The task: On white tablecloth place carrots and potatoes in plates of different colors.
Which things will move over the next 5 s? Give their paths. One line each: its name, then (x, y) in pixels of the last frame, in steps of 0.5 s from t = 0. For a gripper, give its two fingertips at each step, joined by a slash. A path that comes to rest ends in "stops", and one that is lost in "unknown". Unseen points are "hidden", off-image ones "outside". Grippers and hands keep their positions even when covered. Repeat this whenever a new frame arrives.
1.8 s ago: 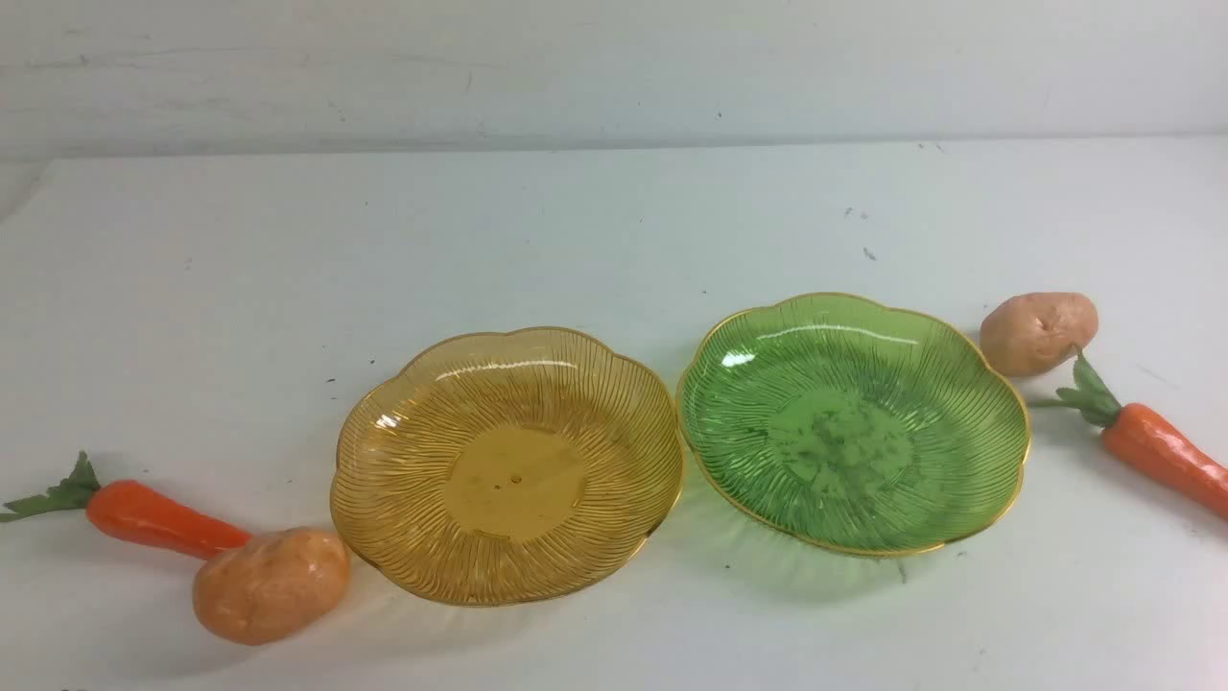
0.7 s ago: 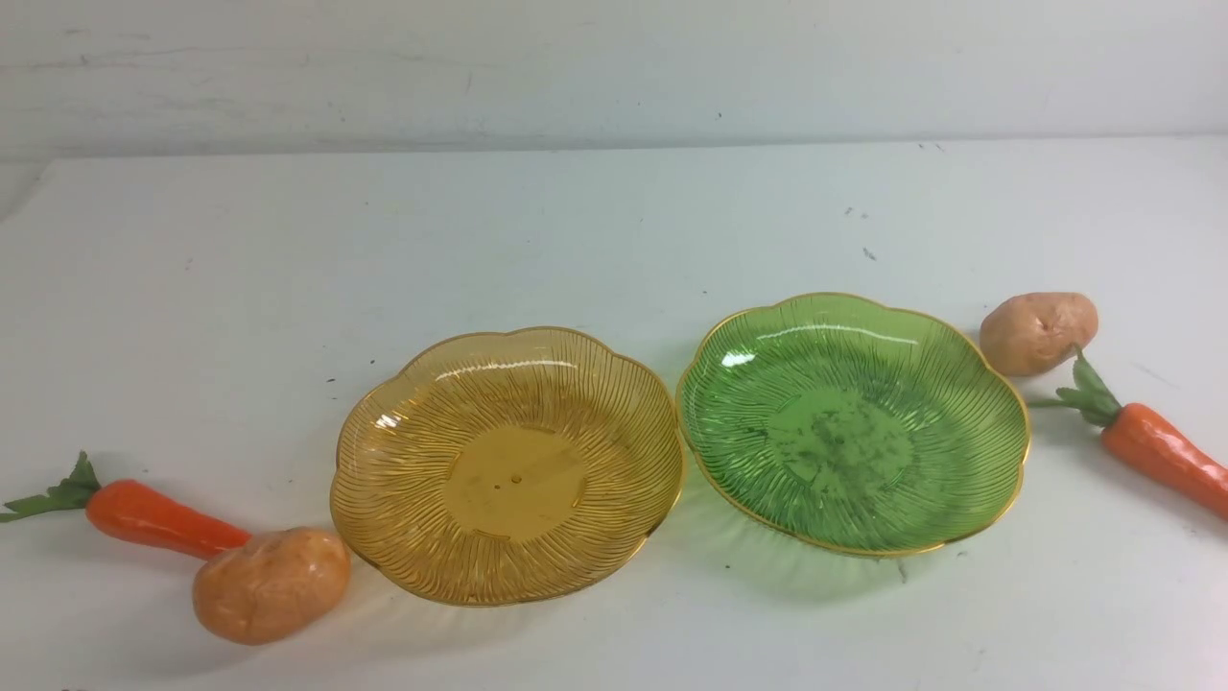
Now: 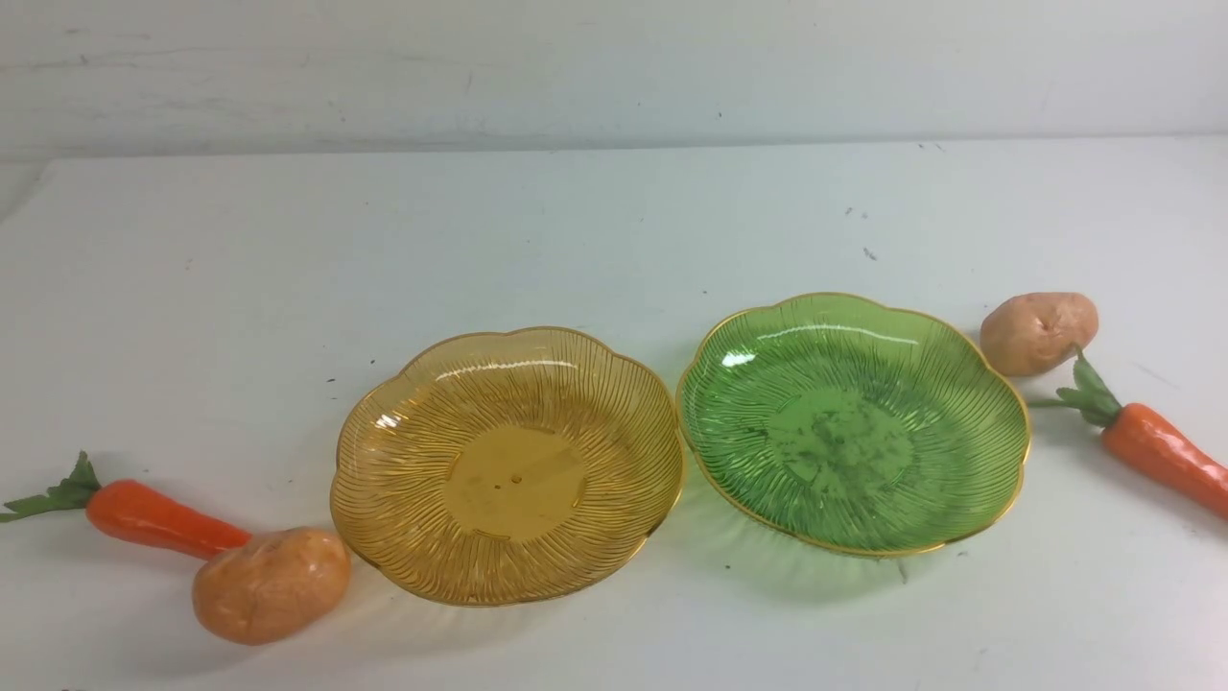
orange carrot with green leaves: (1163, 449) (1163, 449) (1163, 449) (1163, 449) (1162, 448) (1160, 445) (1157, 441) (1137, 448) (1117, 455) (973, 368) (871, 371)
robot's right gripper: outside outside outside (1221, 457)/outside (1153, 506)/(1226, 477) (1204, 499)/(1210, 496) (1178, 448)/(1226, 422) (1159, 497)/(1212, 440) (1153, 508)/(1183, 487) (969, 383)/(1007, 381) (840, 413)/(880, 401)

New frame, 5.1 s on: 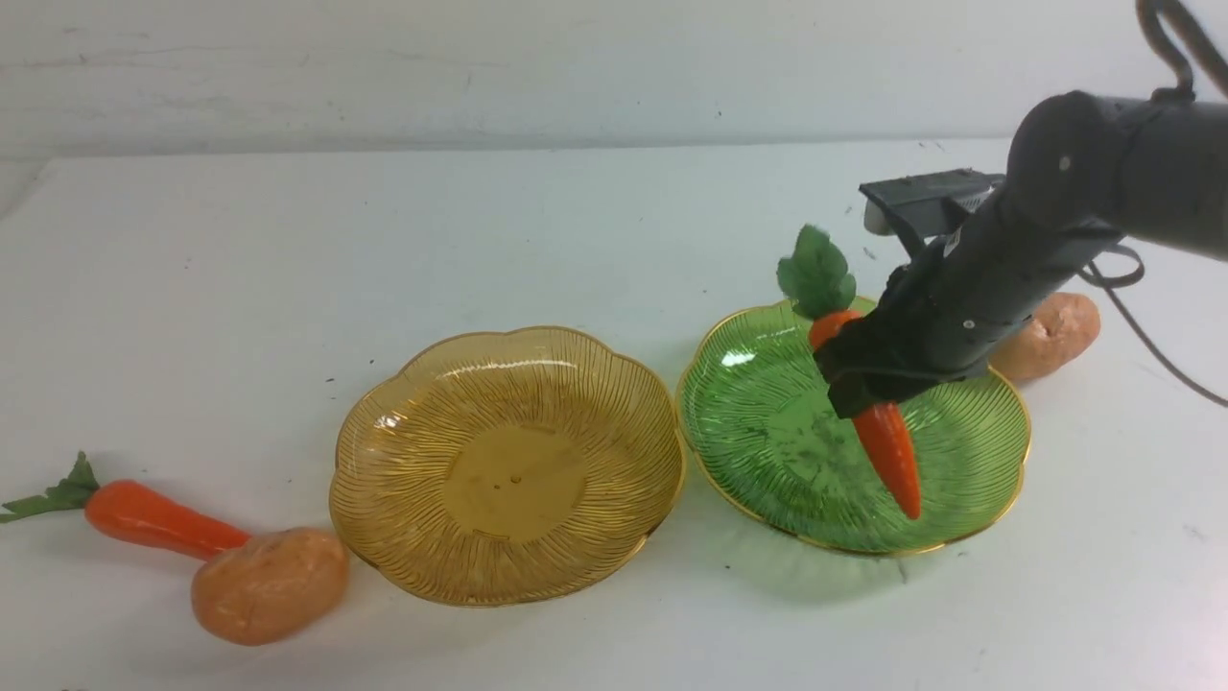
orange carrot with green leaves: (856, 376) (817, 428) stops
brown potato: (1040, 336) (1040, 336) (1040, 336) (1040, 337) (1047, 328) (991, 273) (675, 299) (626, 411) (610, 442) (602, 452) (597, 451)
robot's left gripper: outside outside outside outside outside outside outside outside outside outside (107, 605)/(107, 605)
robot's right gripper: (835, 414)/(886, 399) (993, 281)/(1011, 284) (1029, 288)/(1092, 307) (992, 315)/(1074, 362) (999, 344)/(1069, 377) (913, 172)/(986, 194) (570, 388)/(635, 354) (553, 449)/(623, 393) (559, 290)/(581, 275) (970, 207)/(970, 207) (1151, 335)/(1151, 335)

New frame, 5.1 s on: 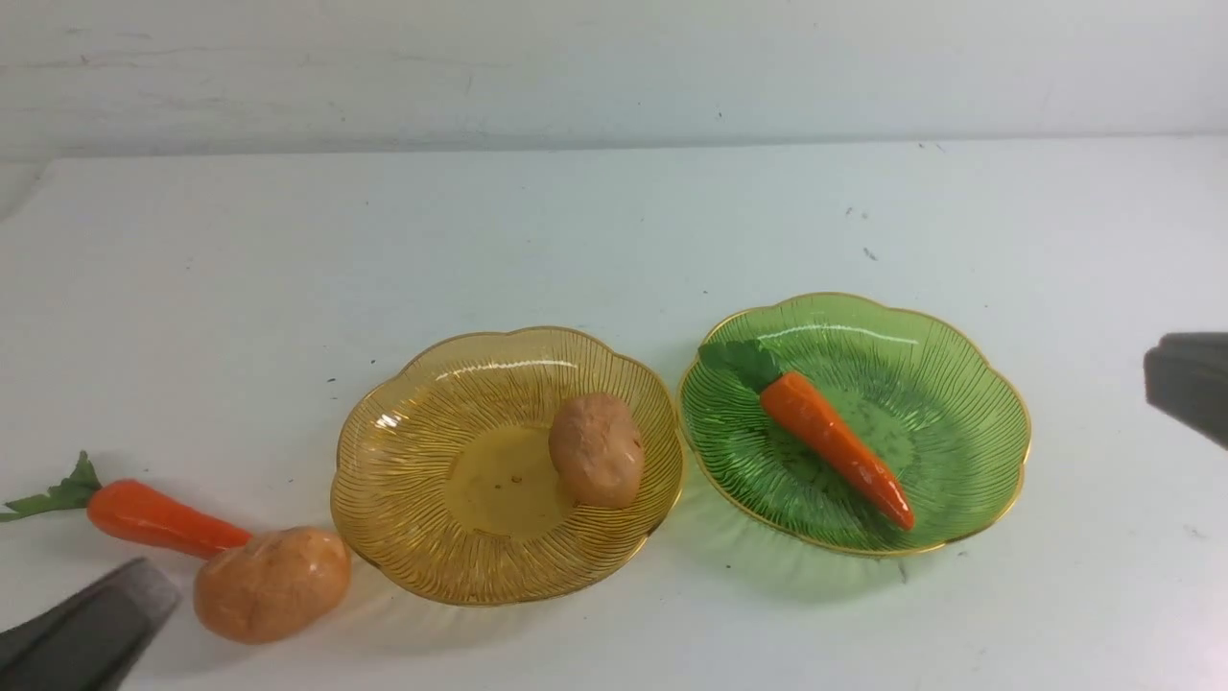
brown potato: (271, 585) (271, 585) (271, 585) (270, 588) (290, 552) (413, 374) (536, 417) (522, 488) (499, 522) (487, 500) (486, 457)
robot's left gripper: (130, 578)/(130, 578) (214, 605)/(228, 606) (253, 549)/(329, 588) (271, 542)/(336, 589) (280, 572)/(325, 591) (451, 347)/(496, 350) (537, 378)/(601, 383) (528, 378)/(607, 376) (353, 269)/(360, 268) (29, 484)/(31, 484) (112, 512)/(159, 480)
robot's right gripper: (1155, 357)/(1155, 357) (1181, 436)/(1181, 436) (1201, 414)/(1201, 414) (1193, 391)/(1193, 391) (1198, 381)/(1198, 381) (1196, 375)/(1196, 375) (1196, 374)/(1196, 374) (1201, 387)/(1201, 387) (1200, 399)/(1200, 399) (1192, 423)/(1192, 423) (1195, 428)/(1195, 428)

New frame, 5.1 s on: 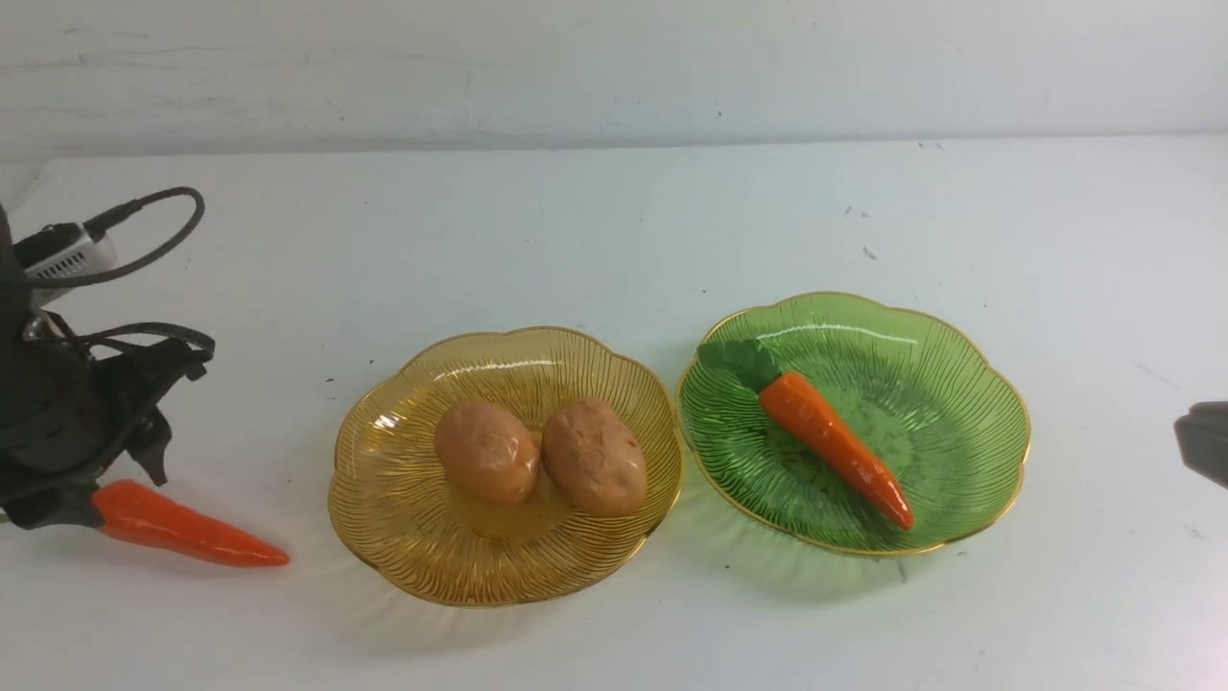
brown potato: (485, 451) (471, 460) (445, 475) stops
orange carrot with green leaves: (152, 518) (152, 518) (177, 536) (363, 488) (561, 435) (735, 390) (746, 395) stops
robot's left gripper: (115, 513)/(166, 475) (155, 585)/(228, 525) (160, 584)/(192, 570) (354, 313)/(388, 303) (691, 389)/(721, 386) (729, 391)/(791, 383) (742, 294)/(795, 287) (774, 176)/(774, 176) (773, 168)/(773, 168) (766, 167)/(766, 167) (752, 166)/(752, 166)
robot's right gripper: (1195, 428)/(1195, 428) (1194, 429)/(1194, 429) (1193, 427)/(1193, 427) (1185, 410)/(1185, 410) (1185, 410)/(1185, 410) (1185, 410)/(1185, 410) outside outside outside outside outside

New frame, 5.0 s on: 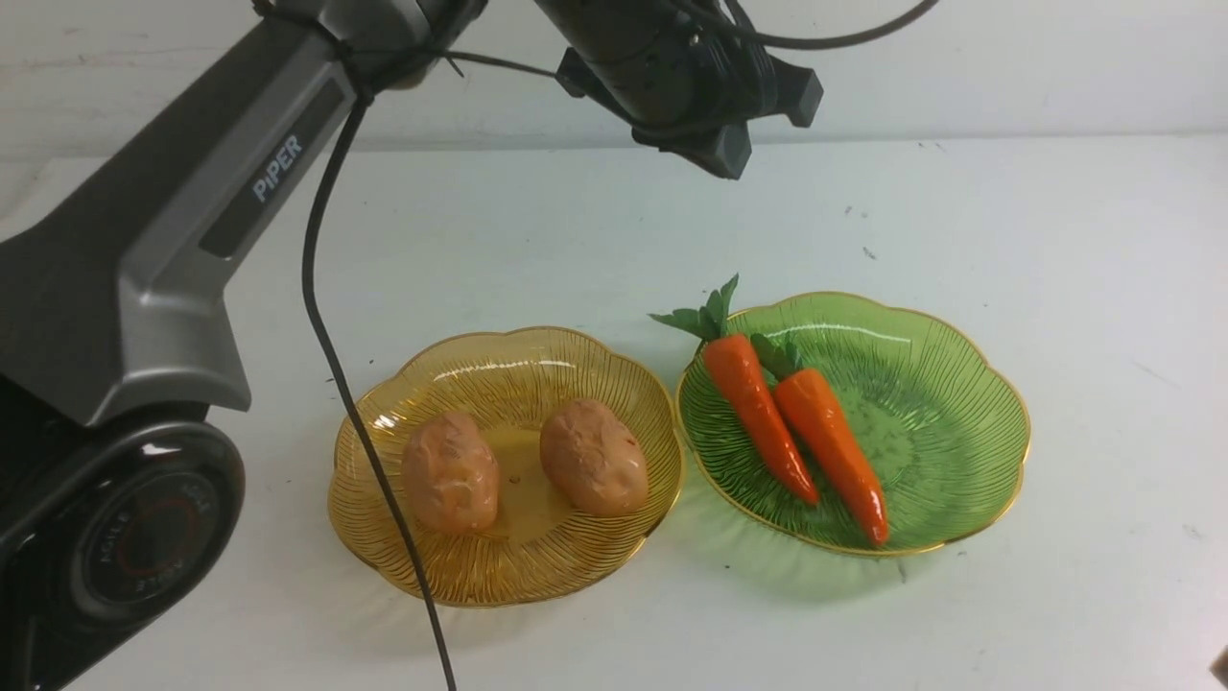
robot's left gripper: (752, 166)/(752, 166) (728, 39)/(728, 39) (432, 231)/(432, 231) (197, 539)/(197, 539) (191, 495)/(191, 495) (246, 583)/(246, 583) (134, 676)/(134, 676) outside stops

